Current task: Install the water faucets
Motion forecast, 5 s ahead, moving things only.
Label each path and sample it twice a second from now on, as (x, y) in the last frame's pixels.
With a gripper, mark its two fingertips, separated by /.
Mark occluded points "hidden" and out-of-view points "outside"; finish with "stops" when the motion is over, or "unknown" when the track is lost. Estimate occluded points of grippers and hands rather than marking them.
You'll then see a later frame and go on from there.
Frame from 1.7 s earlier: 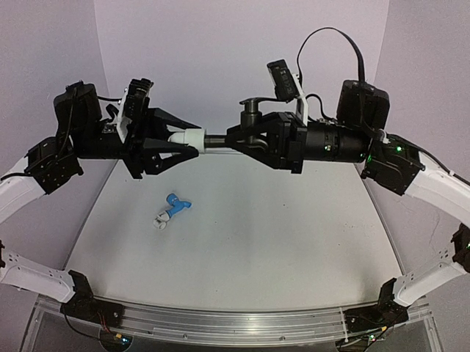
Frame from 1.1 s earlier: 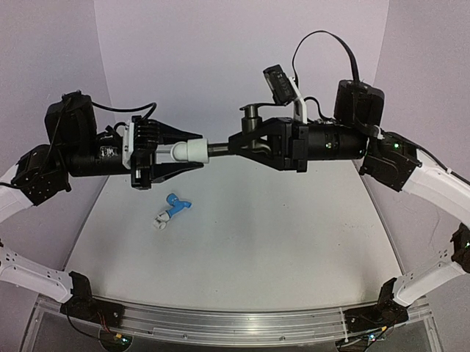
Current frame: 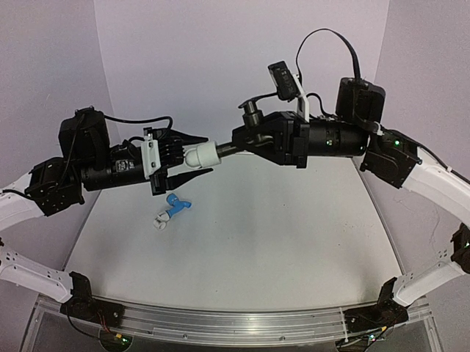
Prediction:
white pipe elbow fitting: (203, 155) (220, 132) (240, 122) (242, 128) (234, 139) (225, 147) (216, 146) (205, 140) (215, 152) (218, 151) (220, 152)
metal faucet with lever handle: (254, 133) (272, 117) (296, 122) (298, 135) (290, 144) (284, 150) (279, 144) (278, 138) (287, 146) (289, 162) (285, 167)
robot's left gripper: (209, 142)/(213, 169) (201, 132)/(214, 174) (205, 129)/(213, 145) (226, 148)/(216, 142) (238, 148)/(229, 140) (244, 153)/(238, 150) (235, 151)/(228, 154) (224, 136)/(221, 146) (231, 158)/(227, 160) (237, 157)/(231, 152) (238, 160)/(231, 154)
robot's right gripper: (235, 154)/(233, 149) (241, 147)/(239, 139) (285, 142)/(284, 125) (279, 160)/(278, 143) (271, 169)/(270, 152) (265, 175)/(263, 158) (260, 171)/(257, 156) (257, 163)/(255, 153) (274, 172)/(272, 156) (269, 189)/(268, 173) (265, 190)/(264, 174)

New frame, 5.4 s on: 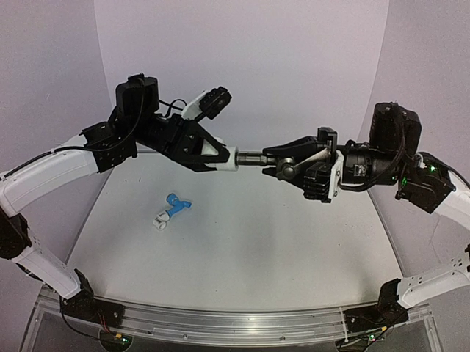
white pipe elbow fitting: (220, 155) (222, 154) (226, 158) (228, 163) (224, 159) (219, 157) (218, 160) (211, 166) (212, 164) (215, 165) (209, 190)
metal faucet with lever handle: (283, 164) (280, 166) (279, 173) (277, 179) (275, 171) (272, 158) (272, 150) (266, 150) (270, 148) (284, 145) (312, 140)
robot's left gripper: (237, 164)/(231, 157) (240, 163)/(235, 156) (243, 168)/(240, 160) (245, 173)/(241, 165) (243, 169)/(238, 165) (239, 164)/(234, 165) (239, 165)/(236, 172) (231, 166)/(229, 180) (232, 163)/(231, 178) (229, 163)/(233, 172) (212, 221)/(221, 227)
robot's right gripper: (264, 185)/(263, 170) (261, 185)/(260, 170) (260, 192)/(259, 179) (259, 199)/(257, 186) (257, 194)/(255, 179) (253, 187)/(252, 170) (251, 184)/(249, 169) (245, 181)/(243, 169) (249, 180)/(247, 167) (262, 167)/(263, 156) (289, 159)/(291, 148)

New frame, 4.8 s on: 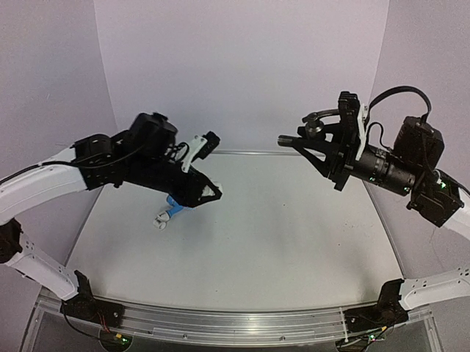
white pipe elbow fitting: (209, 190) hidden hidden (211, 246) stops
metal faucet with lever handle: (314, 136) (308, 149) (307, 154) (306, 155) (293, 168) (287, 161) (286, 163) (286, 165) (288, 172) stops
robot's left gripper: (213, 191)/(221, 197) (199, 246)/(208, 252) (201, 248)/(212, 255) (212, 219)/(233, 231) (238, 165)/(241, 175) (261, 184)/(257, 188) (264, 184)/(260, 186) (263, 184)/(261, 185) (260, 192)/(259, 192) (260, 192)/(259, 192) (247, 183)/(251, 189)
robot's right gripper: (289, 154)/(291, 143) (287, 171)/(288, 160) (286, 177)/(287, 165) (286, 180)/(287, 167) (276, 195)/(274, 182) (272, 192)/(269, 178) (271, 195)/(268, 180) (272, 196)/(268, 174) (281, 205)/(278, 177) (277, 200)/(276, 191) (277, 198)/(276, 189)

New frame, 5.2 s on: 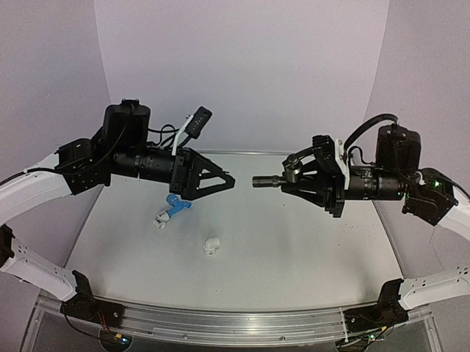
white pipe elbow fitting: (211, 246) (211, 246) (211, 246) (211, 245) (212, 215) (213, 170) (220, 152) (221, 152) (223, 159) stops
metal faucet with lever handle: (292, 172) (308, 166) (315, 165) (315, 165) (315, 162) (315, 157) (305, 162) (293, 171) (283, 174) (281, 177) (280, 180)
robot's left gripper: (224, 173)/(236, 184) (193, 230)/(214, 250) (204, 236)/(218, 256) (205, 245)/(214, 258) (210, 240)/(215, 247) (218, 154)/(222, 157) (236, 157)/(231, 154) (237, 157)/(231, 151) (241, 168)/(235, 162) (241, 172)/(236, 167) (241, 169)/(235, 163)
robot's right gripper: (283, 199)/(282, 191) (296, 191)/(296, 184) (301, 189)/(301, 182) (302, 190)/(302, 183) (302, 190)/(302, 182) (301, 177)/(302, 168) (291, 184)/(291, 174) (282, 183)/(283, 173) (269, 184)/(270, 175) (267, 188)/(268, 181) (267, 188)/(268, 181)

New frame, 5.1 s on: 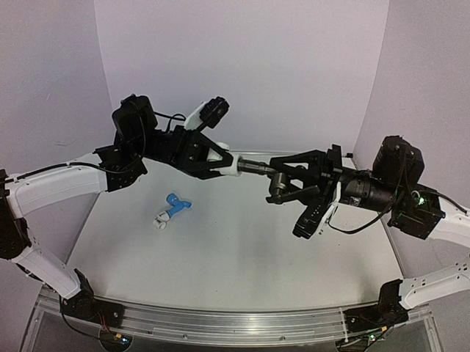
white pipe elbow fitting: (224, 161) (226, 163) (223, 162) (218, 158) (211, 160) (207, 172) (217, 182) (235, 190) (234, 201) (230, 197) (225, 188)
metal faucet with lever handle: (280, 181) (279, 182) (278, 175) (275, 158) (272, 151) (266, 159) (272, 171) (293, 193) (293, 212) (289, 205) (284, 186)
robot's left gripper: (241, 168)/(235, 162) (244, 171)/(239, 167) (242, 171)/(237, 169) (238, 164)/(234, 166) (232, 160)/(230, 171) (227, 168)/(228, 187) (221, 160)/(229, 209) (208, 167)/(212, 195) (233, 196)/(221, 198) (236, 201)/(228, 202) (232, 193)/(227, 198)
robot's right gripper: (266, 187)/(268, 180) (267, 191)/(268, 184) (263, 192)/(264, 182) (258, 184)/(259, 174) (255, 184)/(255, 175) (252, 191)/(251, 184) (262, 188)/(262, 178) (283, 213)/(284, 203) (285, 224)/(286, 216) (279, 217)/(280, 208) (272, 205)/(272, 194)

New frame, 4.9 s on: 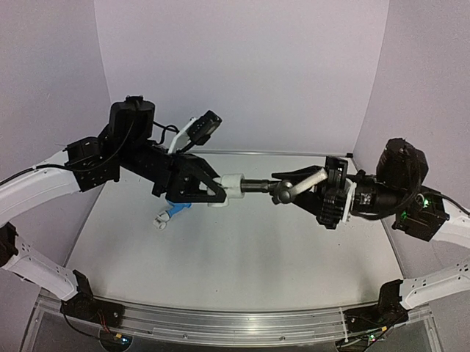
white pipe elbow fitting: (225, 189) (223, 181) (223, 182) (229, 180) (241, 163) (240, 173) (240, 181) (234, 187) (225, 184) (214, 176) (203, 175)
metal faucet with lever handle: (284, 189) (281, 166) (282, 163) (283, 162) (289, 155) (295, 182) (296, 193) (287, 196) (279, 188) (274, 172) (265, 168)
robot's left gripper: (233, 196)/(228, 199) (228, 182)/(228, 197) (230, 176)/(232, 195) (230, 166)/(234, 206) (187, 155)/(209, 209) (220, 167)/(222, 188) (240, 187)/(226, 198) (241, 186)/(230, 193) (246, 197)/(237, 202) (233, 179)/(228, 190) (224, 175)/(224, 195)
robot's right gripper: (272, 207)/(273, 196) (267, 199)/(266, 190) (269, 201)/(268, 194) (268, 203)/(267, 194) (282, 177)/(282, 166) (284, 209)/(284, 198) (289, 217)/(289, 206) (279, 217)/(279, 206) (272, 212)/(272, 201) (260, 199)/(260, 188) (252, 204)/(251, 196)

